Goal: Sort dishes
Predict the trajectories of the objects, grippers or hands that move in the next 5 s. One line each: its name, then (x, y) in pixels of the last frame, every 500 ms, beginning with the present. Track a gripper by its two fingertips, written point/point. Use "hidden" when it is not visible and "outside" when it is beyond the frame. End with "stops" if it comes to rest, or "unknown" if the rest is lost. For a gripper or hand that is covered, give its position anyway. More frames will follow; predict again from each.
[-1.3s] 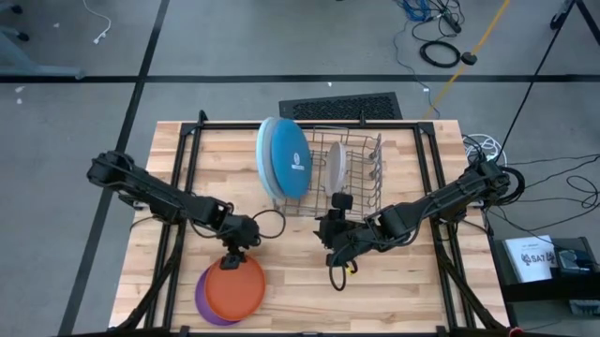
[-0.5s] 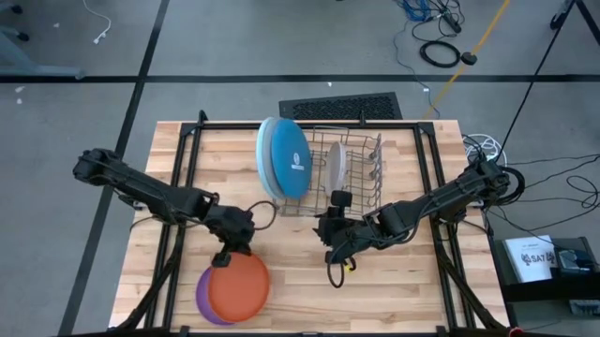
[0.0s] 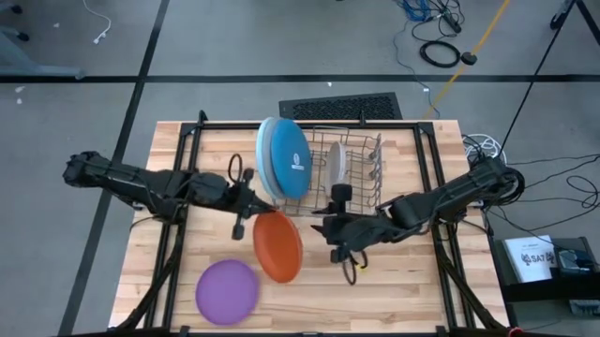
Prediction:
orange plate: (277, 246) (283, 225) (289, 203) (295, 182) (300, 180) (308, 181) (332, 165) (339, 153) (326, 151) (310, 152) (312, 153)
robot's left gripper: (275, 210)/(275, 210) (276, 167)/(276, 167) (273, 159)/(273, 159) (274, 156)/(274, 156) (276, 157)/(276, 158) (272, 149)/(280, 165) (270, 147)/(279, 165) (271, 150)/(280, 168) (271, 151)/(280, 169) (274, 155)/(281, 173) (281, 132)/(289, 145)
robot's right gripper: (312, 225)/(313, 213) (314, 212)/(317, 200) (315, 186)/(321, 175) (318, 179)/(324, 169) (323, 167)/(323, 166) (333, 168)/(333, 168) (361, 156)/(361, 156) (368, 148)/(369, 147) (354, 147)/(354, 147) (338, 151)/(339, 150) (340, 149)/(340, 149)

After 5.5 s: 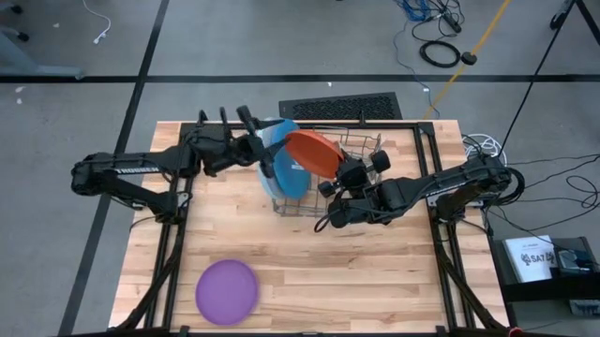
orange plate: (314, 154) (315, 154) (319, 150) (317, 147) (309, 164) (315, 168) (316, 163) (316, 160) (314, 159) (311, 159) (309, 160)
blue plate with logo: (292, 158) (292, 158) (292, 158) (292, 158) (292, 158) (292, 158) (291, 158) (290, 158) (287, 158) (282, 158) (279, 158)
robot's left gripper: (285, 120)/(291, 137) (304, 128)/(306, 139) (305, 128)/(305, 128) (306, 128)/(306, 129) (304, 140)/(304, 141) (311, 143)/(311, 143) (319, 138)/(319, 138) (323, 133)/(322, 135) (316, 133)/(316, 133) (312, 134)/(312, 134) (312, 136)/(312, 137)
robot's right gripper: (340, 150)/(341, 149) (339, 152)/(340, 152) (339, 153)/(341, 152) (333, 174)/(339, 168) (336, 185)/(342, 178) (335, 172)/(336, 172) (329, 169)/(329, 169) (323, 163)/(323, 163) (320, 158)/(320, 158) (317, 162)/(317, 162) (315, 167)/(315, 167)

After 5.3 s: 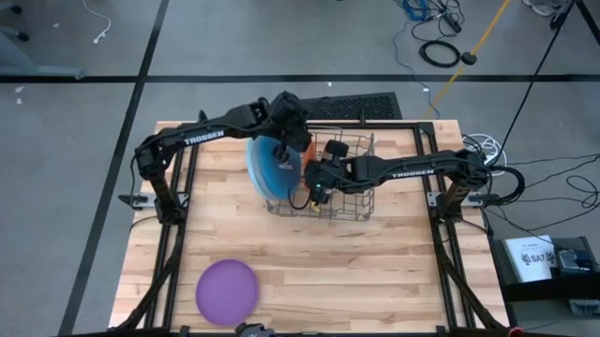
orange plate: (308, 161) (308, 162) (307, 164) (304, 165) (301, 167) (297, 168) (293, 167) stops
robot's left gripper: (311, 136)/(310, 137) (310, 134)/(308, 138) (310, 130)/(306, 138) (299, 138)/(294, 145) (294, 132)/(290, 140) (286, 121)/(284, 130) (282, 118)/(283, 128) (286, 131)/(289, 140) (292, 129)/(296, 138) (295, 132)/(298, 141) (293, 134)/(298, 143)
robot's right gripper: (315, 167)/(315, 167) (315, 167)/(315, 167) (315, 167)/(315, 167) (315, 167)/(315, 167) (315, 167)/(315, 167) (315, 167)/(315, 167) (313, 163)/(313, 163) (312, 164)/(313, 161) (316, 164)/(320, 156) (335, 159)/(340, 150) (354, 160)/(361, 153)

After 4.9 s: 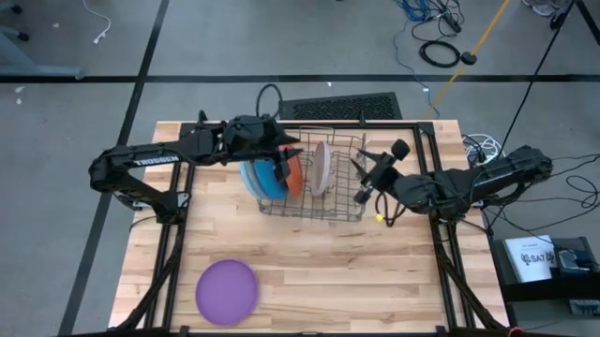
robot's left gripper: (300, 141)/(303, 150) (284, 152)/(289, 158) (290, 174)/(296, 179) (287, 180)/(294, 184) (289, 188)/(296, 190) (279, 187)/(287, 188) (290, 186)/(298, 188) (304, 185)/(304, 185) (290, 182)/(290, 182) (290, 175)/(290, 175) (284, 177)/(290, 178)
robot's right gripper: (352, 159)/(358, 151) (354, 165)/(360, 158) (358, 162)/(364, 155) (364, 163)/(370, 155) (374, 166)/(379, 157) stops

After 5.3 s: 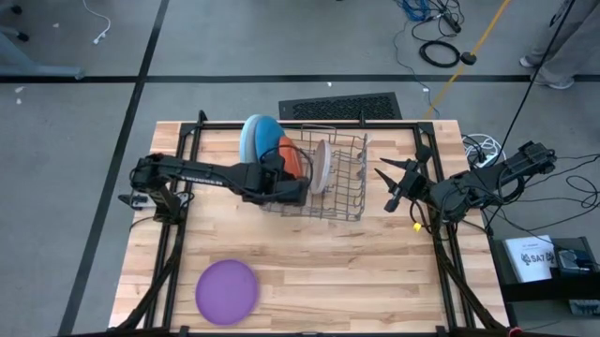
orange plate: (291, 166) (292, 164) (293, 154) (290, 153) (302, 150) (305, 143) (296, 147) (297, 151) (296, 152) stops
wire dish rack: (313, 172) (313, 172) (309, 169) (306, 168) (306, 168) (306, 168) (306, 168) (306, 168) (303, 168) (301, 168) (298, 168)
blue plate with logo: (272, 156) (272, 155) (268, 150) (265, 148) (265, 148) (265, 148) (265, 148) (266, 148) (264, 148) (262, 147) (259, 147)
gray plate: (263, 155) (263, 154) (260, 149) (257, 147) (256, 147) (256, 147) (256, 147) (257, 147) (255, 147) (252, 146) (250, 146)
light blue plate: (258, 154) (258, 154) (254, 148) (251, 146) (250, 146) (250, 146) (250, 146) (251, 146) (249, 146) (246, 145) (243, 145)
small white plate: (321, 167) (321, 167) (317, 163) (315, 162) (314, 162) (314, 162) (314, 162) (314, 162) (312, 162) (309, 162) (306, 162)
robot's left gripper: (281, 176)/(289, 177) (283, 171)/(291, 172) (297, 174)/(298, 174) (302, 174)/(302, 174) (314, 177)/(314, 177) (318, 178)/(318, 178) (305, 173)/(305, 173) (295, 177)/(295, 177) (292, 172)/(292, 172) stops

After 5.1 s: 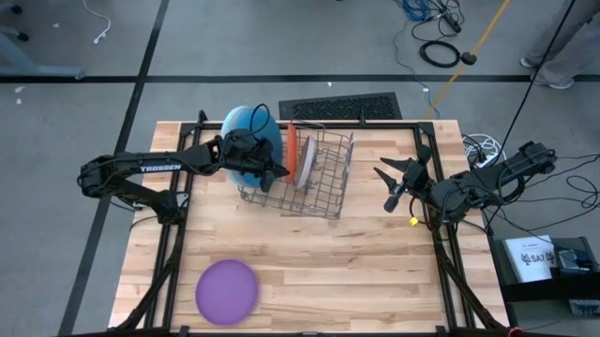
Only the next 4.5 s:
robot's left gripper: (289, 173)/(289, 173) (284, 167)/(286, 170) (283, 163)/(284, 167) (286, 154)/(287, 158) (303, 154)/(303, 156) (306, 144)/(306, 144) (300, 141)/(300, 142) (276, 138)/(276, 138) (275, 134)/(276, 134) (267, 131)/(267, 131)
robot's right gripper: (375, 168)/(380, 159) (375, 168)/(380, 159) (372, 169)/(378, 160) (359, 161)/(365, 153) (353, 159)/(359, 151) (354, 157)/(360, 149) (354, 154)/(360, 146) (354, 154)/(360, 146) (354, 154)/(360, 146) (343, 167)/(348, 159)

